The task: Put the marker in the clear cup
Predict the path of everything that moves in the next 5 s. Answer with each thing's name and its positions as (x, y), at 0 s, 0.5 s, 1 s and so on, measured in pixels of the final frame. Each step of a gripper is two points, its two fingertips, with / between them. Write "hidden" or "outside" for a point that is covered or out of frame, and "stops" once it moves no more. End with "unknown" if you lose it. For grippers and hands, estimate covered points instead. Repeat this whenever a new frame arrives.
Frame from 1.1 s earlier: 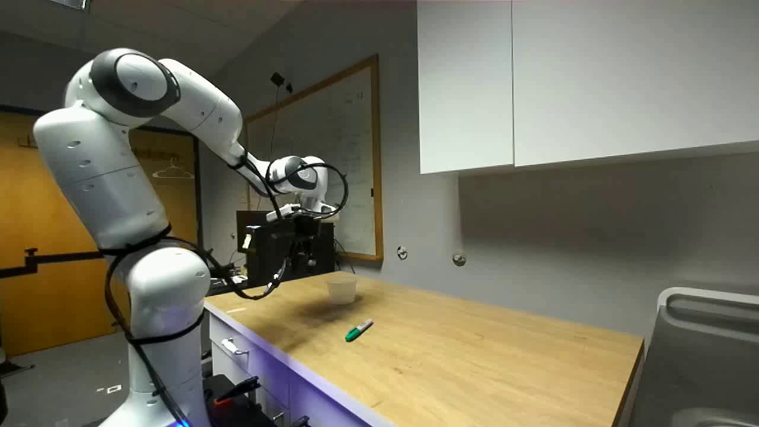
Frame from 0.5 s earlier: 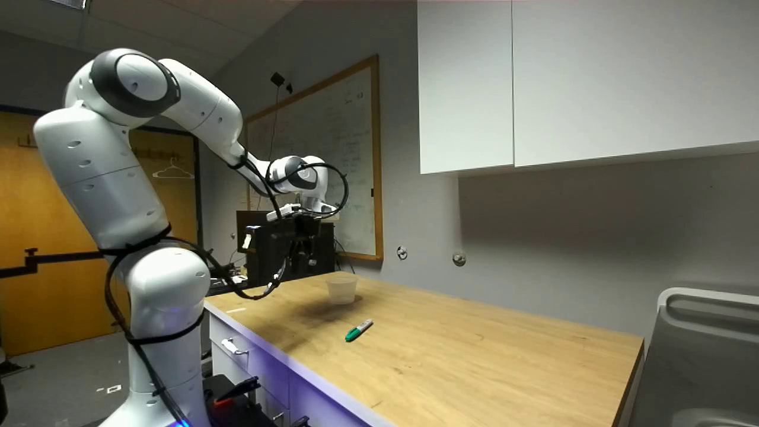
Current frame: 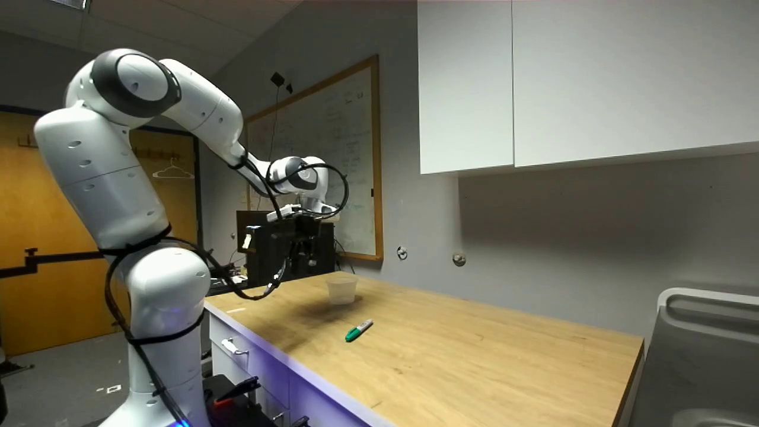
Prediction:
green-capped marker: (358, 330) (358, 330) (358, 330) (358, 330) (358, 330) (358, 330) (357, 328) (356, 325) (352, 302) (352, 278) (352, 265)
gripper: (310, 273)/(295, 273) (316, 278)/(301, 278) (339, 290)/(320, 288) (358, 310)/(333, 304) (369, 328)/(342, 319) (372, 335)/(345, 326) (365, 335)/(353, 331) (362, 332)/(354, 329) (356, 303)/(351, 301) (356, 277)/(354, 275) (356, 262)/(356, 261)

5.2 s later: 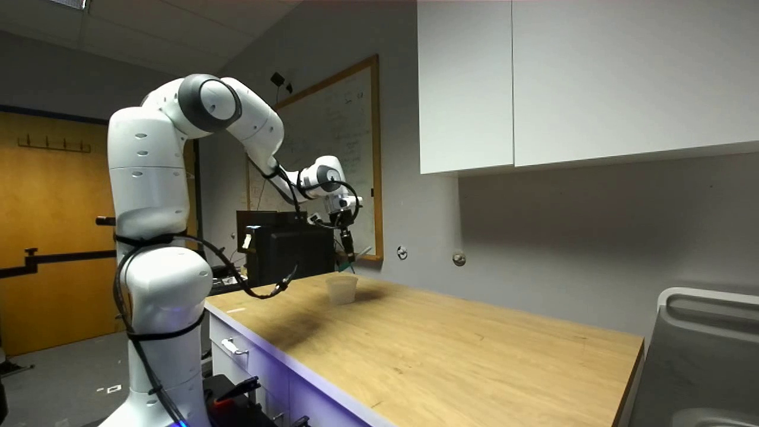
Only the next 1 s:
green-capped marker: (352, 261) (350, 272) (347, 281)
gripper: (354, 261)/(353, 259) (349, 267)/(349, 266) (349, 276)/(349, 275)

